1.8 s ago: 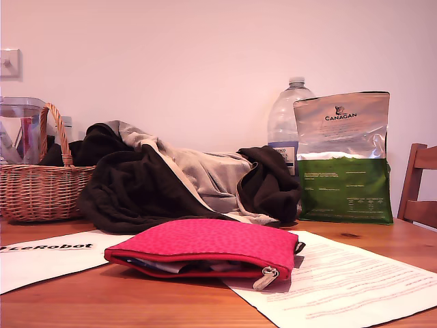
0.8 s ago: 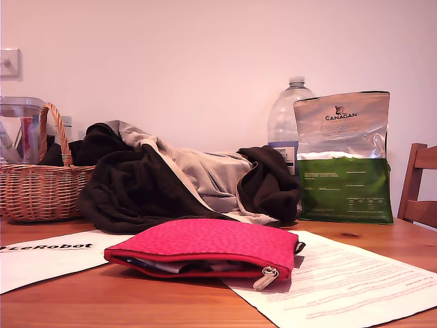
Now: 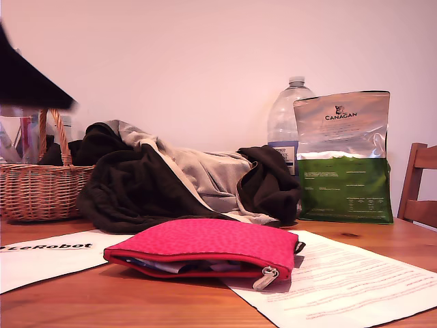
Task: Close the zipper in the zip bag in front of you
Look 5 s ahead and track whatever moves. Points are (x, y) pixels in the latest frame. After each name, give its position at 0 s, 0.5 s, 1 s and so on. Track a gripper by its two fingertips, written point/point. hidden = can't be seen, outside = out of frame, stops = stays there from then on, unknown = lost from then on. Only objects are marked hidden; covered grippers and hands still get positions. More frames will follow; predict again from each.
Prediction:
pink zipper pouch: (206, 249) (206, 249) (206, 249) (206, 249) (206, 249) (206, 249) (202, 244) (196, 236) (188, 219) (185, 213) (184, 213)
white sheet with small printed text: (324, 277) (324, 277) (324, 277) (324, 277) (324, 277) (324, 277) (317, 276) (309, 276) (304, 275) stops
robot's left gripper: (68, 100)/(68, 100) (120, 183)/(120, 183) (165, 199)/(165, 199) (185, 205)/(185, 205) (187, 206)/(187, 206) (187, 206)/(187, 206) (187, 207)/(187, 207) (184, 212)/(184, 212) (200, 205)/(206, 205) (209, 198)/(210, 197) (206, 161)/(206, 161)
robot's right gripper: outside (428, 110)/(428, 110) (362, 144)/(362, 145) (307, 209)/(320, 220) (282, 231)/(303, 253) (274, 248)/(294, 271) (268, 250)/(286, 272) (265, 238)/(268, 241) (242, 189)/(243, 192) (237, 178)/(238, 181) (235, 177)/(236, 180)

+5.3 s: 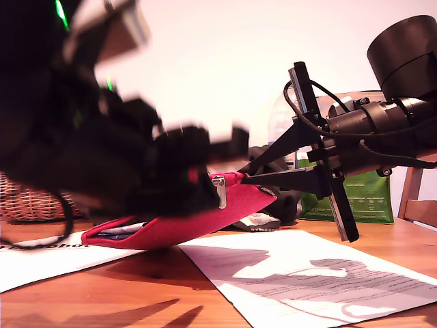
pink zipper pouch: (184, 213) (183, 212) (182, 212) (182, 213) (180, 213) (172, 216) (162, 220) stops
robot's left gripper: (198, 202)/(218, 200) (209, 201)/(228, 196) (206, 199)/(224, 194) (218, 214)/(236, 209) (223, 213)/(235, 210) (236, 209)/(238, 208) (279, 212)/(280, 212) (248, 225)/(248, 225) (217, 224)/(235, 220) (217, 204)/(234, 199) (223, 201)/(225, 200)

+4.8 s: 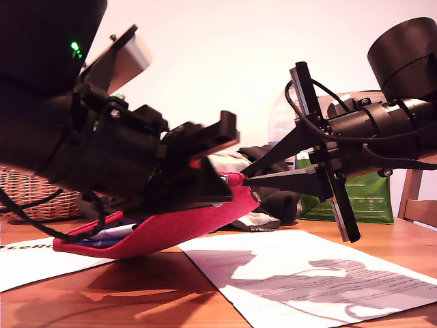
pink zipper pouch: (163, 219) (164, 222) (166, 228) (167, 232) (169, 233) (172, 235) (176, 238) (182, 240) (187, 240) stops
robot's left gripper: (218, 202)/(231, 198) (230, 200)/(231, 200) (224, 204)/(224, 204) (212, 213)/(212, 213) (209, 220)/(209, 220) (206, 224)/(207, 224) (195, 238)/(195, 237) (181, 250)/(182, 249) (167, 249)/(168, 249) (129, 246)/(130, 246) (103, 236)/(103, 236)
robot's right gripper: (236, 179)/(237, 182) (236, 179)/(237, 182) (251, 198)/(253, 200) (255, 209)/(256, 211) (257, 212)/(258, 215) (264, 215)/(265, 217) (272, 222)/(274, 225) (281, 226)/(282, 228) (292, 226)/(294, 229) (293, 227)/(295, 229) (288, 225)/(289, 228)

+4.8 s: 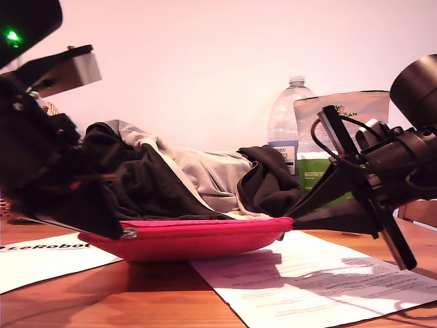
pink zipper pouch: (186, 238) (184, 238) (183, 233) (183, 226) (180, 228) (180, 231) (186, 231) (189, 232) (187, 235) (193, 240) (201, 245)
robot's left gripper: (112, 237)/(113, 237) (108, 233)/(108, 233) (124, 228)/(124, 228) (124, 234)/(125, 234) (120, 239)/(120, 239) (104, 248)/(104, 248) (112, 234)/(113, 234) (128, 228)/(143, 224) (133, 189)/(133, 189) (133, 189)/(133, 189) (121, 167)/(121, 167)
robot's right gripper: (291, 226)/(292, 228) (286, 224)/(288, 227) (279, 222)/(286, 234) (256, 180)/(263, 201) (261, 194)/(263, 199) (267, 209)/(269, 214) (270, 208)/(272, 213) (267, 211)/(270, 217) (260, 211)/(273, 234) (272, 194)/(293, 205) (329, 211)/(341, 212)

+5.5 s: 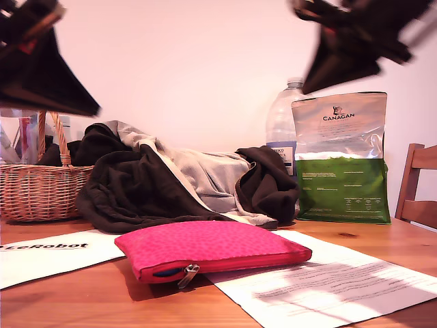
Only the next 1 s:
robot's left gripper: (98, 115)/(98, 115) (49, 80)/(49, 80) (7, 51)/(7, 51)
robot's right gripper: (300, 92)/(300, 92) (361, 68)/(361, 68) (414, 45)/(414, 46)

